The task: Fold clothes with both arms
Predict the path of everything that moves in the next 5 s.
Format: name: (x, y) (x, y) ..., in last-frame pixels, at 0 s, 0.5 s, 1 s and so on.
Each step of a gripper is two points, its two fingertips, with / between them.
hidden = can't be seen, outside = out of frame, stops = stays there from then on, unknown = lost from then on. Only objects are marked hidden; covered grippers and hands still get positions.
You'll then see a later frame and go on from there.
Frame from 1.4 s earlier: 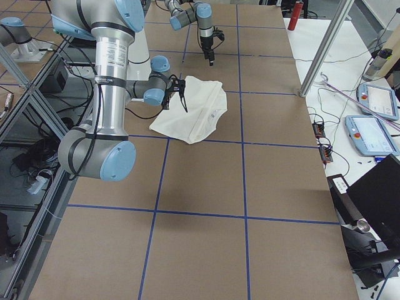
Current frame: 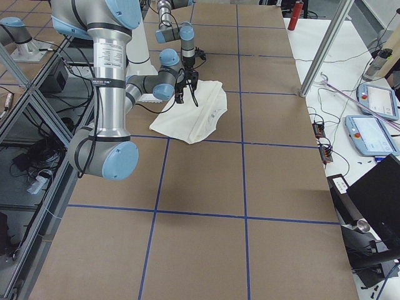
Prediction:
cream shirt: (193, 110) (198, 105) (203, 101) (208, 97) (216, 94) (224, 91) (227, 89) stops
robot's left gripper: (189, 78)/(192, 83) (192, 81)/(192, 81) (205, 75)/(205, 75) (229, 67)/(229, 67) (253, 69)/(253, 70) (261, 70)/(261, 70) (260, 57)/(264, 62) (241, 40)/(245, 45) (233, 37)/(237, 43) stops
robot's right gripper: (185, 88)/(182, 102) (185, 88)/(182, 103) (186, 90)/(183, 104) (187, 91)/(184, 105) (189, 90)/(186, 104) (191, 90)/(189, 104) (195, 89)/(193, 102) (201, 81)/(200, 92) (201, 84)/(201, 93) (198, 90)/(199, 97) (197, 93)/(198, 100)

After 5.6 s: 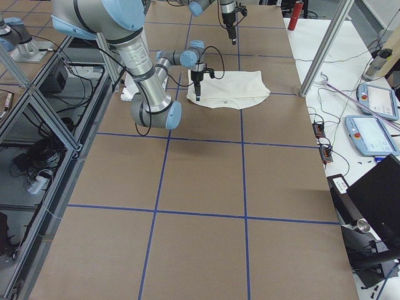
robot's left gripper: (231, 40)/(234, 45) (230, 41)/(233, 46) (229, 42)/(231, 48) (228, 43)/(231, 48) (227, 44)/(229, 50) (208, 57)/(213, 62) (189, 68)/(194, 73) (187, 70)/(192, 75) (189, 70)/(193, 74) (188, 71)/(192, 75) (188, 73)/(189, 74)
robot's right gripper: (196, 95)/(198, 101) (197, 96)/(198, 102) (199, 98)/(201, 103) (203, 102)/(206, 108) (208, 96)/(210, 102) (207, 79)/(210, 88) stops

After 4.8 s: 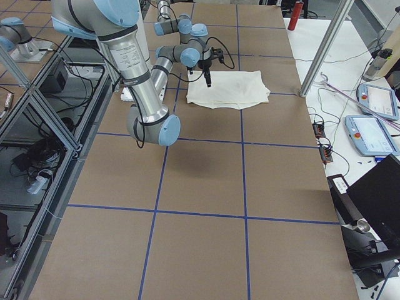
robot's right gripper: (206, 76)/(209, 87) (206, 76)/(209, 87) (202, 78)/(201, 88) (195, 83)/(190, 93) (194, 89)/(188, 98) (193, 92)/(188, 101) (194, 92)/(189, 101) (194, 94)/(189, 103) (194, 95)/(188, 104) (193, 97)/(189, 103) (192, 100)/(191, 101)

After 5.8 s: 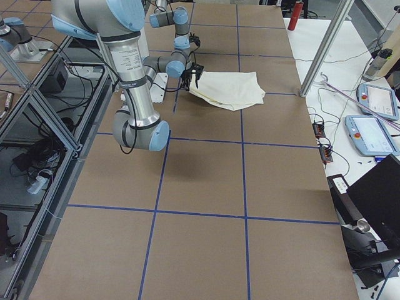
cream shirt: (226, 89) (217, 88) (214, 88) (221, 90) (227, 90) (231, 92) stops
robot's left gripper: (186, 68)/(186, 68) (172, 60)/(172, 61) (180, 55)/(180, 55) (210, 58)/(210, 58) (233, 61)/(233, 62) (237, 61)/(239, 62) (235, 59)/(239, 62) (224, 68)/(228, 69) (224, 71)/(227, 71) (221, 75)/(225, 75) (214, 74)/(217, 73)
robot's right gripper: (188, 90)/(188, 91) (178, 81)/(177, 82) (189, 81)/(189, 81) (216, 87)/(216, 88) (237, 89)/(237, 90) (246, 92)/(245, 95) (258, 85)/(254, 96) (259, 84)/(256, 96) stops

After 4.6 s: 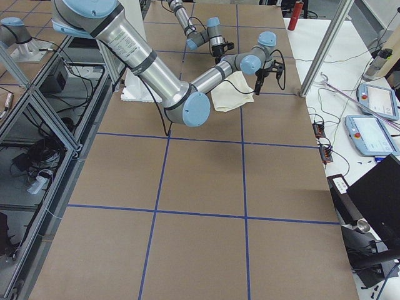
robot's left gripper: (220, 75)/(224, 74) (211, 75)/(213, 74) (201, 80)/(203, 81) (197, 74)/(199, 75) (197, 59)/(198, 62) (220, 32)/(218, 37) (242, 0)/(237, 7) outside outside outside outside
robot's right gripper: (261, 83)/(257, 95) (261, 84)/(257, 95) (261, 83)/(257, 95) (261, 84)/(257, 95) (262, 91)/(259, 103) (260, 110)/(261, 123) (249, 133)/(252, 150) (231, 169)/(237, 190) (228, 176)/(233, 196) (227, 181)/(231, 202) (220, 189)/(220, 212)

